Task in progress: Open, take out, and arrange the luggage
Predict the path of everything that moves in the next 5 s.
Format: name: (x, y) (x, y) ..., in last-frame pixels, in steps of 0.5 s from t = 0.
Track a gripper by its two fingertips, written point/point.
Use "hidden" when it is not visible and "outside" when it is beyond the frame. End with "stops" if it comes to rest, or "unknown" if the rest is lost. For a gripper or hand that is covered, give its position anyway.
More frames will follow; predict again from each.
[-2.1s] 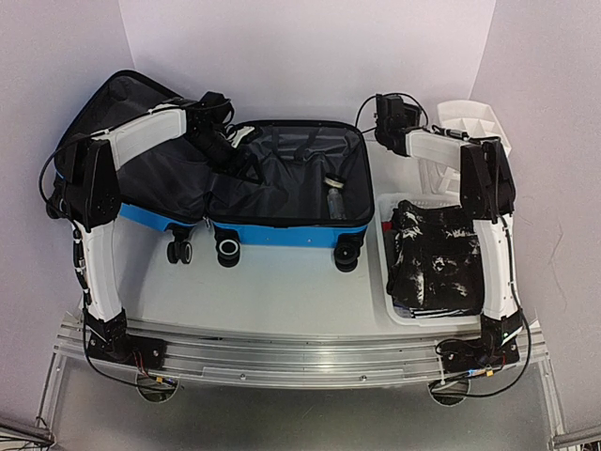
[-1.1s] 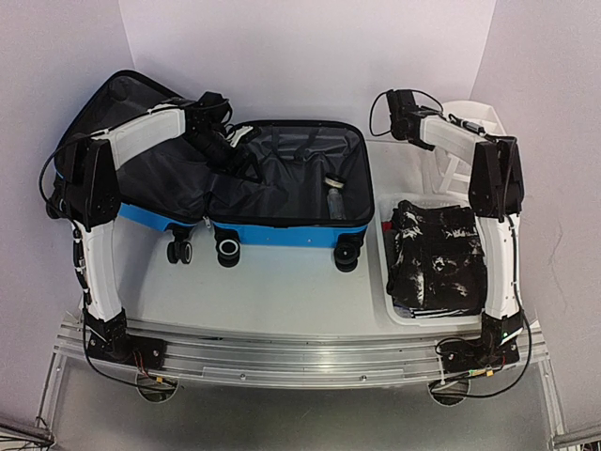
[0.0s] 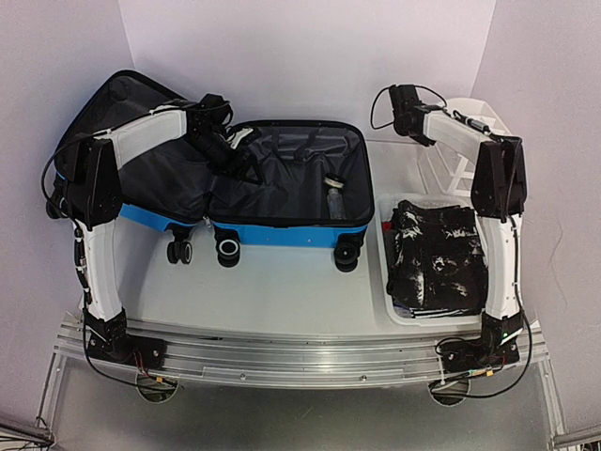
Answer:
white plastic drawer organizer: (461, 150) (439, 147) (439, 147) (439, 147) (438, 146) (432, 146) (425, 146) (422, 145) stops
left gripper: (262, 183)/(257, 184) (262, 183)/(257, 184) (264, 183)/(259, 184) (265, 182)/(261, 183) (278, 175)/(274, 179) (322, 157)/(317, 167) (366, 138)/(360, 155) (388, 129)/(381, 149) stops
right gripper: (426, 139)/(435, 145) (402, 142)/(410, 147) (405, 139)/(413, 142) (408, 135)/(416, 137) (408, 133)/(416, 134) (401, 133)/(410, 135) (394, 133)/(405, 136) (389, 128)/(403, 132) (386, 118)/(405, 125) (392, 110)/(415, 118) (445, 109)/(469, 117)

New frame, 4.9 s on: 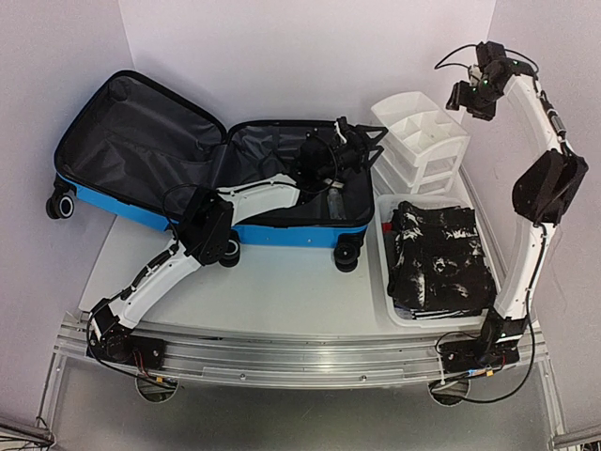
white plastic drawer organizer: (420, 144) (418, 143) (416, 143) (414, 144) (413, 143) (410, 142) (408, 142) (409, 142) stops
left gripper: (388, 130)/(384, 148) (389, 132)/(385, 150) (385, 136)/(380, 155) (383, 135)/(376, 154) (387, 132)/(380, 151) (383, 131)/(378, 150) (374, 134)/(371, 147) (366, 137)/(363, 142) (347, 134)/(345, 139) (345, 125)/(343, 129) (296, 130)/(294, 133)
right gripper: (446, 108)/(471, 116) (439, 116)/(451, 121) (435, 120)/(440, 124) (433, 120)/(438, 124) (430, 119)/(436, 123) (428, 118)/(433, 122) (427, 117)/(432, 121) (430, 117)/(436, 120) (438, 116)/(446, 118) (416, 102)/(427, 106) (353, 106)/(366, 111)

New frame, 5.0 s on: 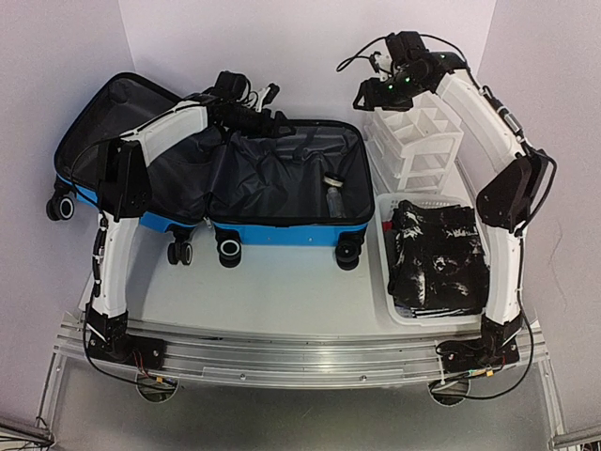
left gripper: (296, 130)/(294, 133) (285, 144)/(283, 147) (285, 147)/(283, 150) (285, 148)/(283, 151) (291, 152)/(288, 157) (308, 161)/(303, 173) (328, 173)/(321, 190) (337, 175)/(326, 193) (341, 174)/(333, 191) stops
right gripper: (353, 106)/(366, 111) (356, 128)/(373, 130) (364, 140)/(379, 139) (359, 151)/(369, 150) (338, 144)/(348, 147) (341, 126)/(360, 130) (346, 115)/(370, 119) (348, 115)/(373, 120) (349, 118)/(374, 123) stops

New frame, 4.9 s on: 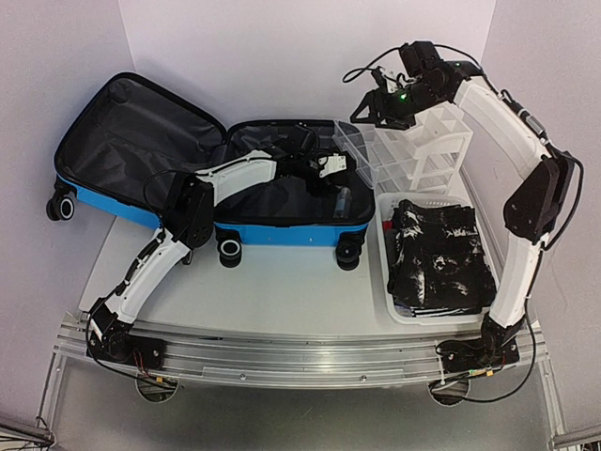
round jar with black lid: hidden hidden (336, 172) (336, 171) (336, 171) (336, 171) (336, 171) (336, 171) (337, 171) (332, 164) (314, 117)
left gripper: (345, 176)/(338, 192) (341, 173)/(333, 190) (332, 170)/(325, 187) (326, 168)/(319, 179) (325, 174)/(320, 180) (291, 157)/(286, 162) (249, 133)/(244, 139) (230, 122)/(225, 128) (232, 123)/(227, 129) stops
right gripper: (350, 121)/(375, 126) (353, 119)/(377, 124) (354, 118)/(378, 124) (354, 117)/(378, 123) (344, 102)/(369, 110) (334, 126)/(361, 131) (323, 160)/(353, 163) (321, 175)/(350, 177) (325, 174)/(349, 175) (321, 166)/(343, 168) (304, 115)/(319, 124)

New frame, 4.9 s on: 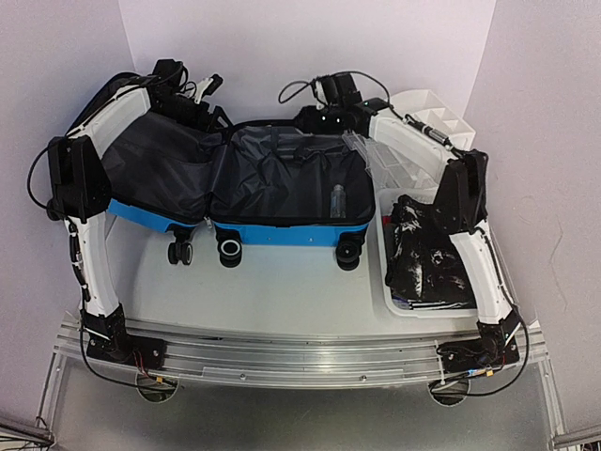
round jar with black lid: (303, 122) (356, 98) (367, 118) (370, 142) (370, 142) hidden hidden hidden hidden (371, 141) (373, 141)
small clear bottle: (338, 201) (338, 201) (338, 201) (338, 201) (338, 201) (338, 201) (337, 202) (329, 197) (330, 178) (373, 155) (394, 146)
left gripper: (233, 126)/(228, 131) (233, 128)/(228, 133) (233, 130)/(228, 135) (233, 132)/(228, 136) (233, 132)/(228, 136) (233, 132)/(229, 137) (234, 135)/(229, 139) stops
right gripper: (293, 120)/(309, 129) (347, 95)/(361, 105) (354, 111)/(374, 118) (351, 128)/(377, 132) (327, 120)/(350, 127) (307, 182)/(336, 182) (320, 200)/(344, 199) (321, 190)/(336, 190) (321, 171)/(336, 170) (362, 152)/(376, 147) (380, 145)/(397, 138)

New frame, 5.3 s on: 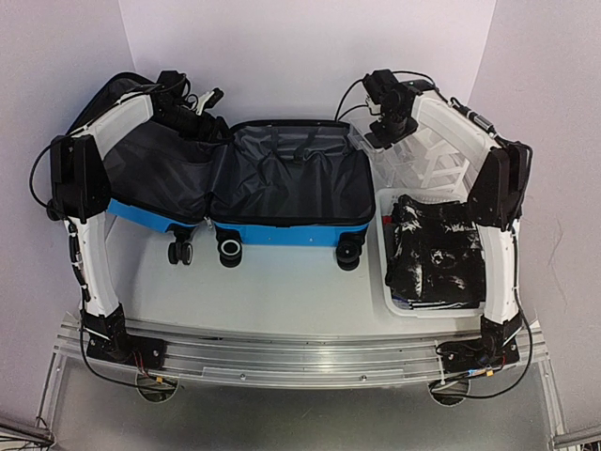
white plastic drawer organizer: (421, 142) (421, 142) (424, 142) (446, 140) (460, 141) (466, 142) (460, 141) (453, 140) (452, 141) (448, 145) (439, 150)
round jar with black lid: (375, 141) (375, 141) (377, 141) hidden hidden hidden hidden (417, 126) (416, 127) (410, 136) (399, 154)
small clear bottle: (396, 148) (399, 148) (399, 148) (427, 145) (442, 145) (449, 144) (445, 139) (441, 135) (440, 137) (436, 147) (430, 168)
right gripper: (378, 148)/(400, 140) (368, 124)/(384, 123) (351, 157)/(358, 157) (382, 154)/(389, 153) (398, 151)/(406, 150) (404, 143)/(412, 142) (396, 132)/(405, 133) (405, 124)/(419, 124) (433, 129)/(449, 125) (435, 134)/(447, 132) (424, 148)/(435, 146)

